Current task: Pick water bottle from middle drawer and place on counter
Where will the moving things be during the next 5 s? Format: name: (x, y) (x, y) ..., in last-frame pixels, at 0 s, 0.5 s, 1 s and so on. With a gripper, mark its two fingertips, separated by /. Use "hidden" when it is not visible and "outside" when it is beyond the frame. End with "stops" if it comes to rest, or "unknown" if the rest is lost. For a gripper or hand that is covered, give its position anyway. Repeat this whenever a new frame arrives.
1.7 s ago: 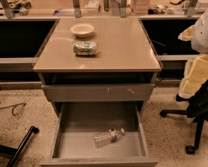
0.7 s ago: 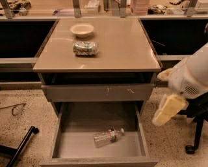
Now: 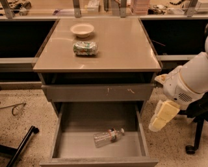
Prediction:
robot gripper with yellow fingers: (155, 79)/(152, 129) (146, 89)/(142, 135) (136, 98)/(132, 140) (125, 109)/(121, 147) (115, 118)/(112, 154) (109, 122)/(106, 157) (106, 122)/(104, 155) (102, 120)/(101, 151) (100, 117)/(99, 148) (100, 116)/(100, 146) (103, 113)/(103, 142)

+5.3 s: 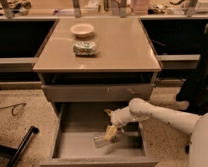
robot gripper with yellow fingers: (105, 110)/(105, 139) (108, 116)/(108, 146) (106, 121)/(107, 151) (100, 121)/(100, 150) (95, 119)/(96, 149) (98, 118)/(99, 148) (101, 117)/(102, 147) (104, 117)/(105, 146) (105, 118)/(107, 147) (106, 121)/(107, 147) (104, 126)/(105, 143)

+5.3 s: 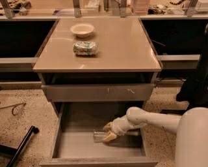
clear plastic water bottle: (108, 136) (113, 128) (116, 119) (118, 114) (120, 110) (129, 84) (130, 72) (124, 62) (118, 53) (115, 57) (114, 57)
robot gripper with yellow fingers: (103, 129)/(104, 140) (108, 122)/(108, 133) (111, 113)/(111, 124) (113, 108)/(112, 119) (115, 104)/(114, 115) (124, 76)/(124, 90) (125, 63)/(124, 78) (118, 53)/(119, 69) (112, 45)/(114, 60) (110, 49)/(111, 63) (109, 50)/(110, 63)

